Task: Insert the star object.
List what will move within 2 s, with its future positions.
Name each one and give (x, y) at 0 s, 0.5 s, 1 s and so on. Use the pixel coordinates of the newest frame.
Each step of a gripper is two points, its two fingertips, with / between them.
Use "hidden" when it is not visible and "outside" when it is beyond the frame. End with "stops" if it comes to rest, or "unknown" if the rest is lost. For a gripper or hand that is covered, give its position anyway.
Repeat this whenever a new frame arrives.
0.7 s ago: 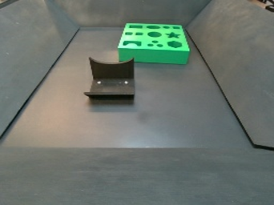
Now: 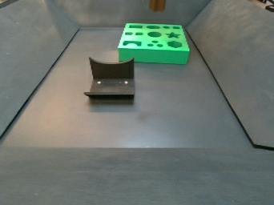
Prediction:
brown star-shaped peg: (158, 3) (173, 13) (174, 19) (174, 24) (175, 28)
robot gripper: outside (164, 9)/(182, 11) (165, 15)/(182, 16) (166, 20)/(182, 21) (166, 25)/(182, 27)

